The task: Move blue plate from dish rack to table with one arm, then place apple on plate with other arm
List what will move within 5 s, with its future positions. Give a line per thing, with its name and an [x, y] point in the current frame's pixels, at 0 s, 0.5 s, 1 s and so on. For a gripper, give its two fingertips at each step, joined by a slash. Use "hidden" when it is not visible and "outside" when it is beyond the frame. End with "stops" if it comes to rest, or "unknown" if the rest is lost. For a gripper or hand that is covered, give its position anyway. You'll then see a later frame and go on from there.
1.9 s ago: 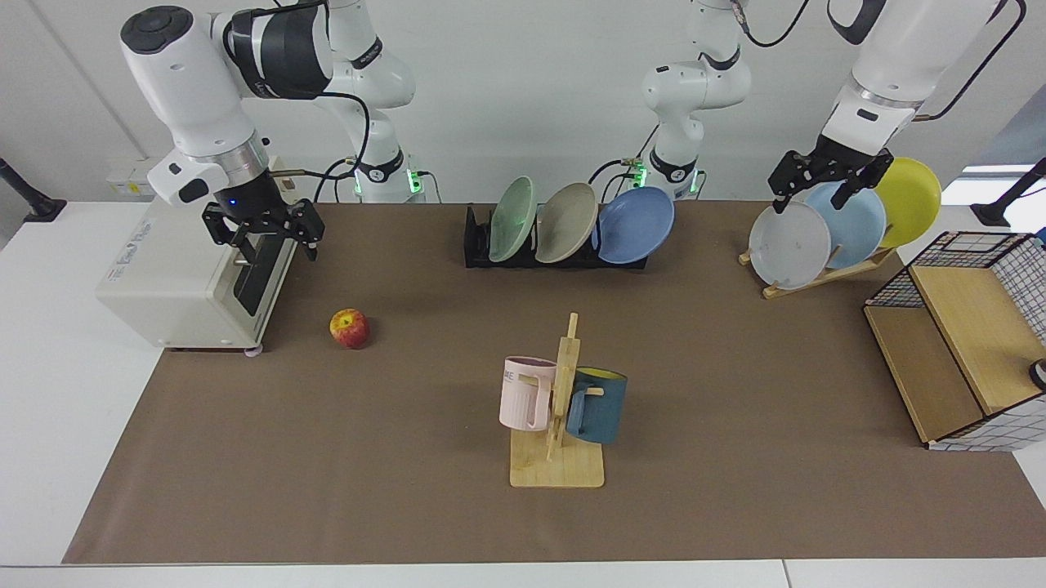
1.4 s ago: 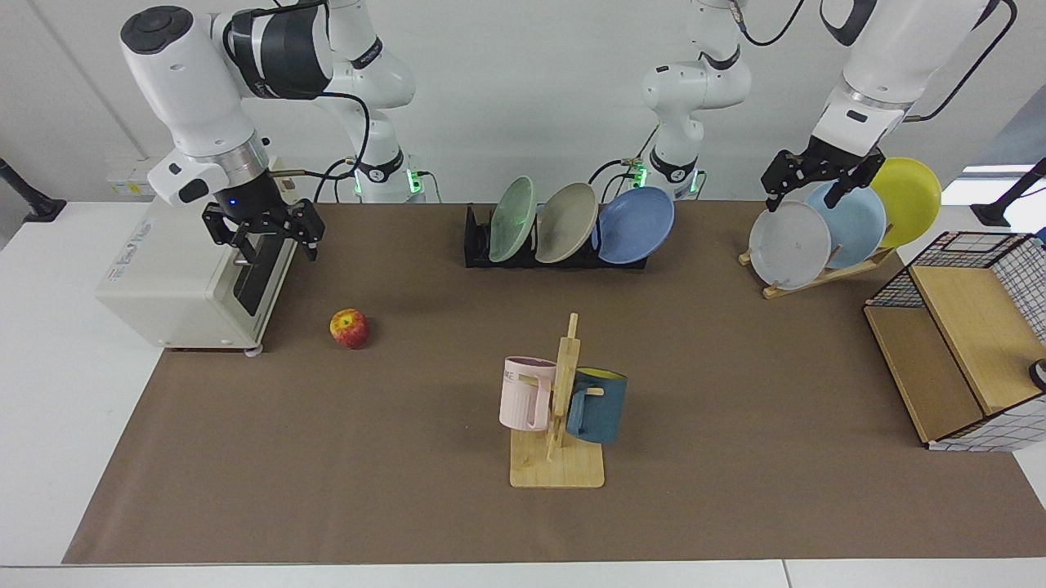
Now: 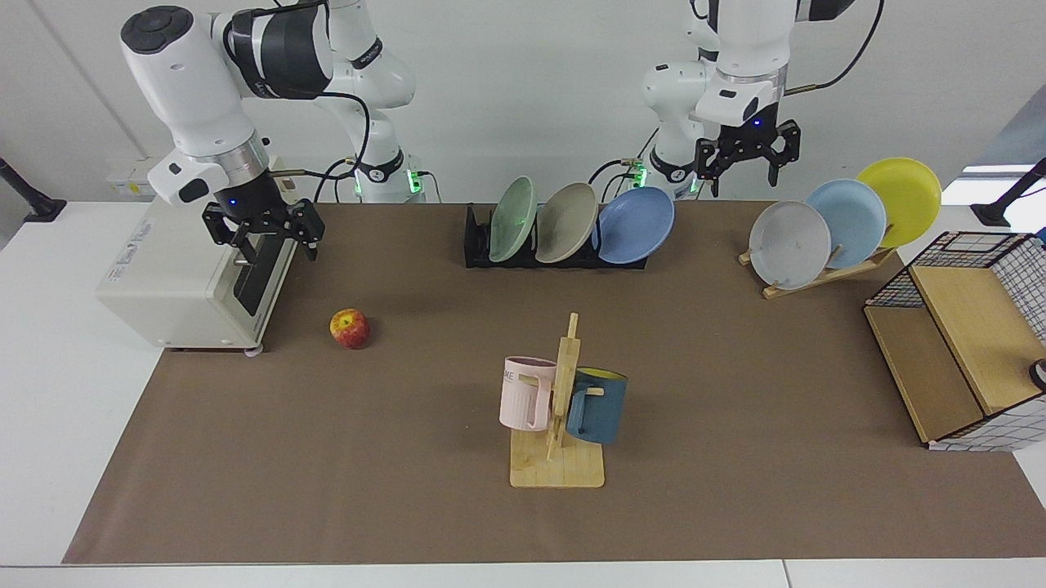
blue plate: [634, 225] [634, 225] [634, 225] [634, 225] [634, 225] [633, 226] [634, 230] [646, 230] [667, 234] [663, 253] [607, 285]
red apple: [348, 328] [348, 328] [348, 328] [348, 328] [348, 328] [348, 328] [346, 329] [343, 329] [337, 320] [329, 305] [326, 292]
robot's left gripper: [715, 194]/[768, 183] [670, 216]/[713, 201] [655, 218]/[694, 203] [656, 217]/[693, 204] [657, 217]/[686, 208] [664, 217]/[678, 213] [670, 216]/[673, 215] [678, 206]/[680, 205] [718, 207]/[721, 206] [696, 254]/[698, 253] [650, 271]/[653, 271]
robot's right gripper: [257, 261]/[314, 259] [257, 261]/[314, 259] [257, 261]/[314, 259] [257, 261]/[314, 259] [290, 281]/[342, 279] [313, 312]/[359, 311] [324, 336]/[368, 336] [332, 339]/[365, 339] [323, 326]/[358, 326] [311, 301]/[348, 301] [310, 301]/[347, 301]

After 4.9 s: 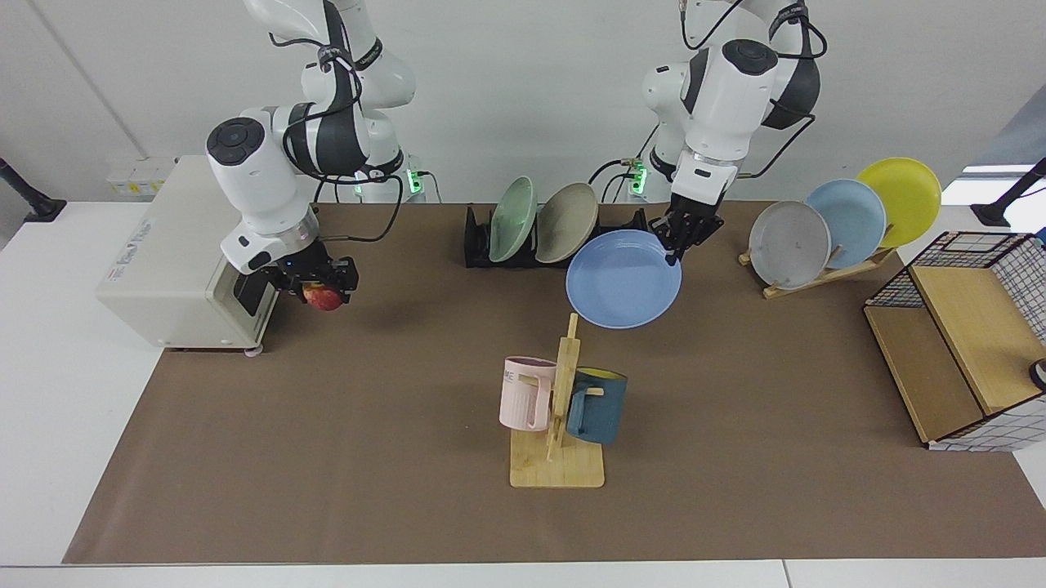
blue plate: [623, 278] [570, 301] [537, 318] [543, 321] stops
red apple: [324, 292] [335, 290] [353, 287] [354, 287] [359, 286] [382, 284] [463, 280] [496, 287] [541, 319] [546, 320] [549, 317]
robot's left gripper: [665, 264]/[668, 264] [596, 297]/[599, 296] [578, 310]/[580, 309] [587, 316]/[589, 316] [584, 323]/[607, 321] [631, 303]/[675, 295] [721, 249]/[775, 243] [772, 212]/[828, 207] [775, 206]/[831, 201] stops
robot's right gripper: [310, 301]/[348, 301] [334, 298]/[372, 298] [339, 296]/[376, 297] [343, 295]/[380, 297] [347, 295]/[384, 296] [362, 293]/[399, 296] [447, 288]/[481, 294] [518, 303]/[549, 312] [531, 324]/[561, 334] [520, 316]/[561, 328] [428, 318]/[479, 315]

